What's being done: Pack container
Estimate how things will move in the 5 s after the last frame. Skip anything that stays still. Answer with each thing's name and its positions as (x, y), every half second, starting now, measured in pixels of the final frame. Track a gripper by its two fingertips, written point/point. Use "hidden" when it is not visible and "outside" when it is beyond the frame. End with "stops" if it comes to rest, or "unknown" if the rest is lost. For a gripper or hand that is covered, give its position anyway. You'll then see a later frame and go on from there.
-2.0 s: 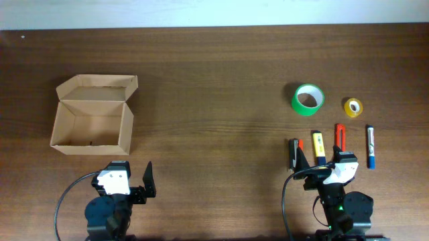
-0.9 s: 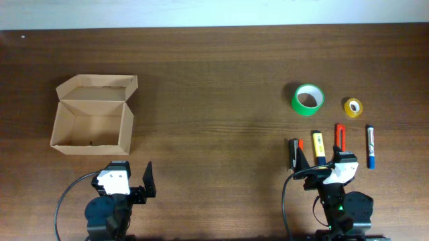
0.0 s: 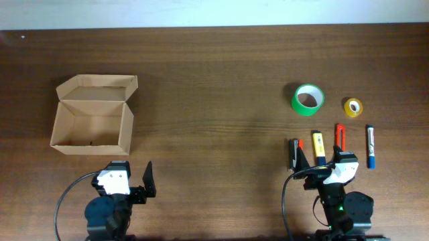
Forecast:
open cardboard box: (94, 115) (94, 115) (94, 115) (94, 115) (94, 115) (94, 115) (94, 115) (97, 117) (133, 72) (170, 47) (205, 78)
robot's left gripper: (115, 164)/(149, 163) (94, 153)/(131, 145) (53, 59)/(103, 56) (78, 70)/(122, 74) (111, 93)/(135, 93) (121, 114)/(138, 114) (116, 117)/(134, 117) (129, 125)/(129, 125) (173, 79)/(173, 79) (208, 50)/(208, 50) (239, 92)/(239, 92)
robot's right gripper: (300, 148)/(334, 146) (301, 145)/(335, 140) (326, 87)/(370, 84) (342, 61)/(380, 64) (365, 87)/(397, 102) (369, 87)/(400, 103) (369, 88)/(401, 103) (370, 87)/(402, 103) (370, 87)/(402, 103) (369, 87)/(399, 104) (367, 87)/(397, 104)

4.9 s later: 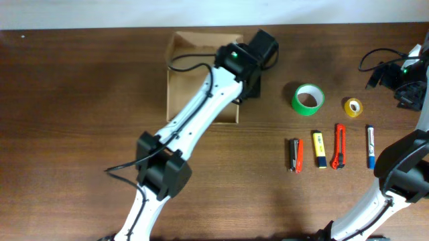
open cardboard box: (204, 78) (209, 77) (212, 92) (210, 102) (209, 108) stops
robot's left gripper: (238, 91)/(238, 91) (245, 87)/(245, 87) (245, 101)/(245, 101) (243, 110)/(243, 110) (236, 113)/(250, 113) (232, 85)/(252, 86) (116, 35)/(154, 25) (18, 49)/(58, 29) (8, 53)/(47, 31) stops
robot's right gripper: (367, 87)/(397, 104) (358, 85)/(388, 100) (355, 84)/(386, 99) (355, 84)/(386, 99) (355, 85)/(386, 99) (360, 87)/(381, 97) (330, 61)/(363, 65) (315, 85)/(347, 86) (307, 97)/(336, 99) (311, 101)/(327, 102) (324, 103)/(324, 103)

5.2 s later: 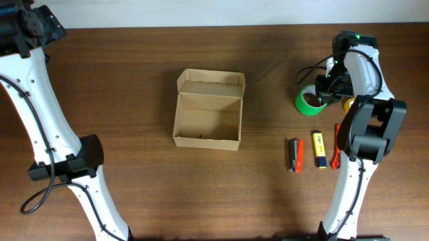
green tape roll: (311, 100) (288, 67) (242, 71) (216, 93) (214, 111) (212, 121) (216, 120) (220, 117) stops
robot's right gripper: (322, 104)/(323, 104) (306, 61)/(306, 61) (247, 61)/(247, 61) (247, 84)/(247, 84) (223, 103)/(224, 102) (220, 112)/(221, 112) (224, 113)/(224, 113) (225, 119)/(233, 108) (238, 88)/(251, 76) (343, 89)/(375, 89) (357, 108)/(383, 114)

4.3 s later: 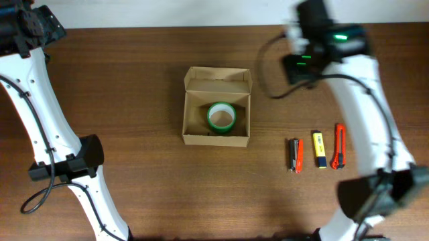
small yellow tape roll: hidden hidden hidden (353, 107) (353, 107) (354, 107) (358, 105) (362, 104) (307, 46) (241, 88) (222, 108)
robot's right gripper: (300, 74)/(327, 66) (364, 104)/(394, 110) (352, 110)/(376, 117) (354, 105)/(377, 112) (355, 109)/(378, 116) (355, 108)/(377, 115) (362, 116)/(363, 117) (367, 101)/(367, 101) (301, 44)/(301, 44) (232, 88)/(232, 88) (227, 102)/(227, 102)

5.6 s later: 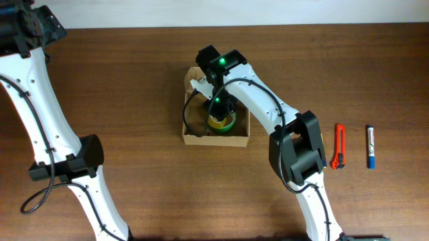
small yellow tape roll: (217, 119) (217, 118) (220, 116) (224, 114) stops
robot's right gripper: (219, 115)/(219, 115) (219, 113)/(219, 113) (221, 112)/(221, 112) (226, 106)/(227, 105) (223, 106)/(239, 93) (339, 54)/(373, 50) (370, 124)/(411, 126) (364, 145)/(394, 151) (358, 149)/(383, 158) (363, 146)/(386, 154) (366, 145)/(391, 148)

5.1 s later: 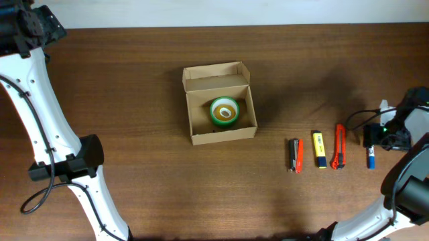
white marker with blue cap: (371, 147) (371, 147) (371, 147) (370, 146) (373, 131) (352, 114) (289, 106) (226, 99) (227, 121) hidden (221, 131)
robot's right gripper: (364, 144)/(389, 146) (362, 143)/(386, 145) (368, 145)/(375, 146) (368, 145)/(372, 146) (364, 142)/(364, 142) (378, 69)/(378, 69) (253, 55)/(253, 55) (223, 100)/(223, 99) (220, 126)/(220, 125) (218, 114)/(222, 97) (330, 30)/(357, 22)

